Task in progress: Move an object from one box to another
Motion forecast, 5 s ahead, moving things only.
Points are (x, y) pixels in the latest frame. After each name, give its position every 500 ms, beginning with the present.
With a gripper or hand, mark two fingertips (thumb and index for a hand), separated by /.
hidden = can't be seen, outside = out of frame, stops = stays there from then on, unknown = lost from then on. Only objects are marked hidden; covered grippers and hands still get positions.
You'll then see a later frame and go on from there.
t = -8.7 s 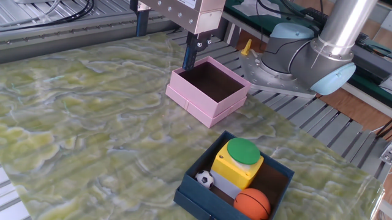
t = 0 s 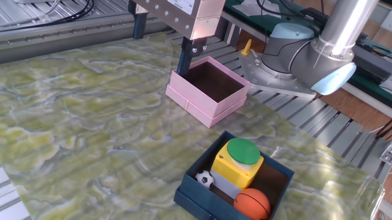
gripper: (158, 56)/(155, 54) (165, 53)/(162, 51) (167, 54)/(164, 53) (185, 69)/(144, 46) (184, 71)/(143, 49) (163, 66)/(151, 59) (157, 65)/(153, 61) (158, 66)/(154, 64) stops

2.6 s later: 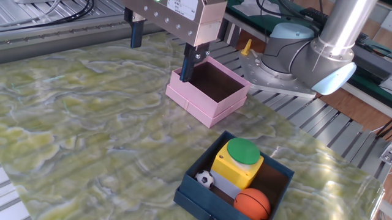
human hand: outside outside outside outside outside outside outside outside outside (49, 102)/(37, 26) (50, 100)/(45, 25)
gripper: (162, 66)/(152, 60) (156, 64)/(153, 62) (158, 66)/(155, 64) (157, 66)/(154, 64) (157, 66)/(154, 64) (158, 67)/(155, 65) (169, 73)/(149, 61) (154, 71)/(144, 64) (145, 76)/(120, 62) (129, 75)/(99, 59) (129, 75)/(93, 58)

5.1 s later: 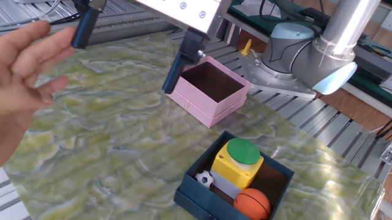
gripper: (131, 76)/(96, 59) (140, 81)/(104, 64) (166, 89)/(134, 75) (197, 93)/(171, 81) (221, 108)/(183, 88) (238, 135)/(200, 114) (250, 153)/(215, 132) (251, 162)/(218, 139) (254, 164)/(222, 141) (258, 164)/(227, 142) (258, 166)/(227, 145)

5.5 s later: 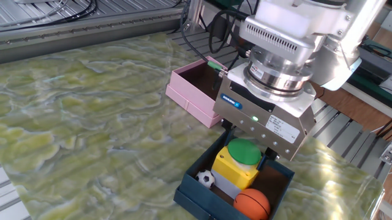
yellow box with green push button: (236, 168) (236, 168) (235, 169) (235, 167) (240, 159) (244, 147) (239, 124) (226, 99) (215, 79) (210, 70) (206, 66)
small soccer ball: (205, 180) (206, 180) (204, 180) (205, 182) (204, 188) hidden hidden hidden hidden hidden hidden
gripper: (256, 166)/(226, 145) (254, 165)/(229, 147) (248, 161)/(234, 150) (242, 154)/(239, 152) (248, 148)/(244, 145) (253, 134)/(249, 132) (249, 109)/(246, 106) (236, 86)/(233, 84) (220, 67)/(217, 66) (214, 55)/(211, 53) (211, 52)/(208, 51)

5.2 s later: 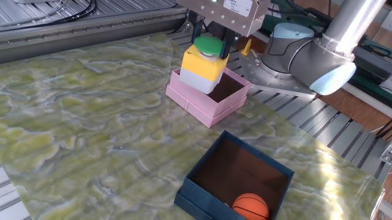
yellow box with green push button: (204, 64) (206, 63) (208, 61) (208, 62) (207, 65) (205, 68) (203, 71) (200, 74) (199, 76) stops
gripper: (208, 51)/(205, 49) (212, 49)/(209, 48) (213, 49)/(211, 48) (213, 49)/(211, 48) (214, 53)/(212, 52) (209, 58)/(207, 56) (204, 62)/(202, 61) (206, 66)/(198, 62) (204, 68)/(196, 64) stops

